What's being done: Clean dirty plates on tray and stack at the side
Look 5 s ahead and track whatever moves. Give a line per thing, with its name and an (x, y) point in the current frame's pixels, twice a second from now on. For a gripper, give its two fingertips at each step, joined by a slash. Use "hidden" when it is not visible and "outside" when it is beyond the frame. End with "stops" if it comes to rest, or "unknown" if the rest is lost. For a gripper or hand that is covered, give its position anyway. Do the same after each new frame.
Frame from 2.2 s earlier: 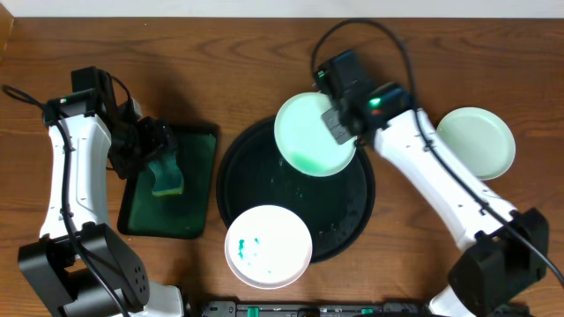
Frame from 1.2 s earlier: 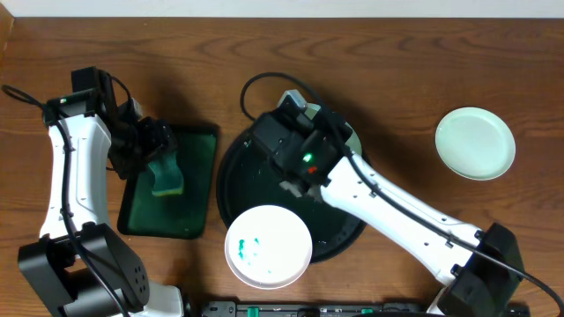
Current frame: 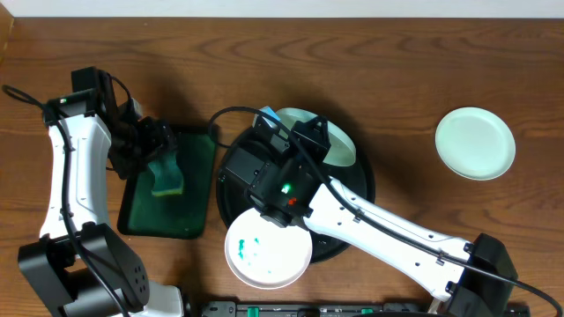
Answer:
pale green plate: (315, 137) (304, 154) (339, 133) (423, 135) (469, 151) (478, 144) (468, 147) stops
robot's right gripper: (323, 120)/(323, 120) (320, 130)/(320, 130) (382, 126)/(382, 126) (467, 153)/(467, 153) (500, 178)/(500, 178) (502, 174)/(502, 174) (495, 172)/(498, 176) (485, 138)/(498, 150) (401, 123)/(429, 130) (339, 165)/(360, 164) (305, 216)/(325, 212)

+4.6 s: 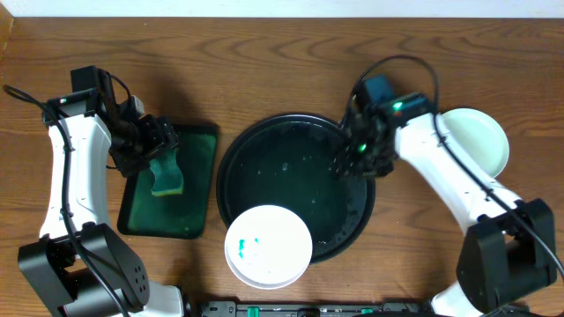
white plate: (268, 247) (268, 247) (265, 246) (265, 253) (287, 221) (310, 192) (316, 189) (315, 191) stops
robot's left gripper: (150, 164)/(180, 144) (150, 164)/(180, 144) (150, 164)/(180, 144) (150, 164)/(180, 144) (153, 162)/(178, 146) (151, 169)/(168, 159) (160, 180)/(172, 173) (164, 179)/(170, 175) (172, 178)/(175, 176) (175, 174)/(177, 173) (161, 158)/(163, 156)
robot's right gripper: (332, 180)/(353, 179) (300, 222)/(320, 217) (300, 247)/(312, 244) (301, 250)/(301, 250) (325, 211)/(325, 211) (355, 188)/(355, 188) (355, 189)/(355, 189) (353, 192)/(353, 192) stops

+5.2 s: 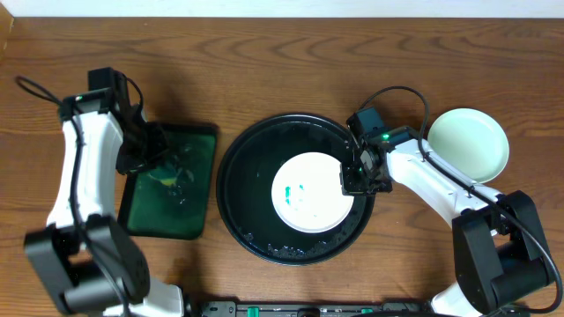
white plate: (312, 193) (312, 193) (311, 192) (308, 191) (302, 192) (300, 192) (300, 192) (299, 192) (292, 188) (294, 177) (298, 172)
green and yellow sponge: (166, 168) (178, 175) (187, 171) (225, 161) (259, 156) (294, 173) (319, 183) (298, 195) (274, 189) (273, 173) (283, 164)
round black tray: (296, 188) (296, 188) (296, 188) (295, 188) (289, 187) (288, 187) (288, 187) (286, 187) (281, 181) (287, 168) (291, 162)
robot's left gripper: (160, 165)/(162, 163) (175, 175)/(178, 174) (181, 175)/(183, 174) (225, 167)/(227, 166) (261, 163)/(263, 162) (295, 180)/(297, 180) (321, 190)/(323, 189) (293, 204)/(295, 204) (265, 194)/(268, 194) (269, 174)/(271, 173) (278, 167)/(280, 167)
robot's right gripper: (351, 191)/(351, 191) (350, 191)/(350, 191) (349, 191)/(349, 191) (346, 187)/(346, 187) (336, 189)/(336, 189) (335, 189)/(335, 189) (335, 189)/(335, 189) (334, 190)/(334, 190) (329, 193)/(329, 193) (330, 193)/(330, 193) (333, 191)/(333, 191)

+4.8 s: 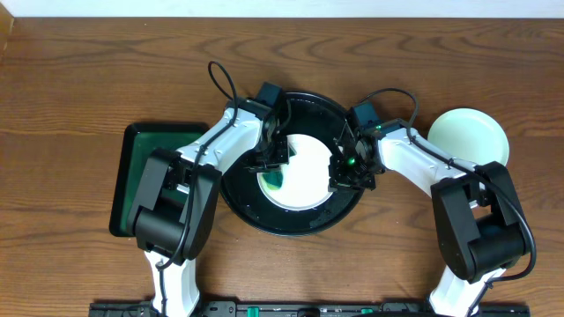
white plate: (297, 173) (300, 171) (299, 174) (299, 177) (301, 181) (305, 183) (306, 183) (302, 183) (297, 184) (292, 184) (297, 188)
green and yellow sponge: (276, 167) (293, 159) (283, 158) (274, 159) (275, 170) (310, 175) (314, 177) (299, 178) (281, 179) (263, 180) (267, 184)
round black tray: (290, 163) (293, 161) (294, 162) (295, 163) (297, 165) (300, 166) (301, 167) (297, 168) (291, 168) (285, 168) (290, 172)
robot's left gripper: (273, 168)/(275, 168) (293, 161)/(295, 161) (299, 153)/(301, 154) (265, 159)/(268, 159) (276, 174)/(278, 174) (309, 179)/(311, 179) (317, 183)/(319, 183) (283, 176)/(285, 176) (260, 177)/(262, 177) (254, 179)/(256, 179) (268, 188)/(271, 189)

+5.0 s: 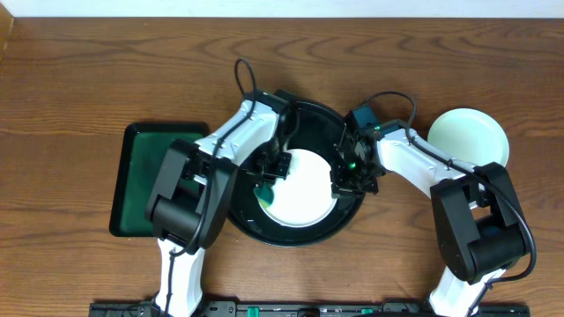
green and yellow sponge: (267, 184) (308, 187) (309, 180) (264, 172) (219, 165) (172, 166) (167, 180) stops
robot's left gripper: (268, 188)/(271, 189) (309, 192)/(311, 192) (304, 182)/(307, 182) (255, 157)/(257, 157) (217, 162)/(219, 162) (165, 166)/(168, 164) (154, 174)/(179, 163) (157, 175)/(188, 159) stops
robot's right gripper: (335, 197)/(335, 197) (338, 197)/(338, 197) (338, 198)/(338, 198) (338, 197)/(338, 197) (338, 197)/(338, 197) (338, 197)/(338, 197) (339, 192)/(339, 192) (330, 156)/(333, 155) (324, 178)/(345, 176) (324, 186)/(337, 185) (326, 182)/(326, 182)

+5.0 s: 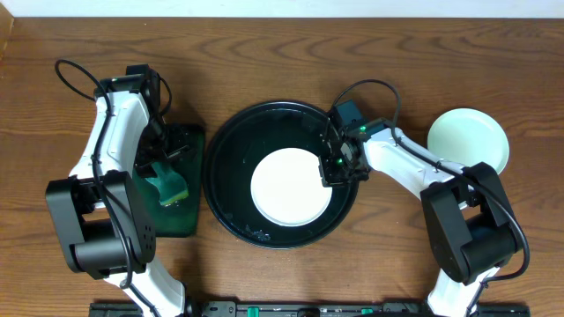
white plate: (291, 187) (288, 151) (293, 150) (298, 149) (303, 144) (308, 139) (308, 139) (301, 151) (301, 166) (308, 158) (386, 132)
robot's right gripper: (326, 182)/(326, 182) (326, 138)/(326, 138) (331, 137)/(331, 137) (325, 127)/(325, 127) (314, 121)/(314, 121) (310, 121)/(310, 121) (310, 121)/(310, 121) (302, 129)/(302, 129) (314, 148)/(314, 148) (330, 148)/(330, 148) (434, 124)/(434, 124)

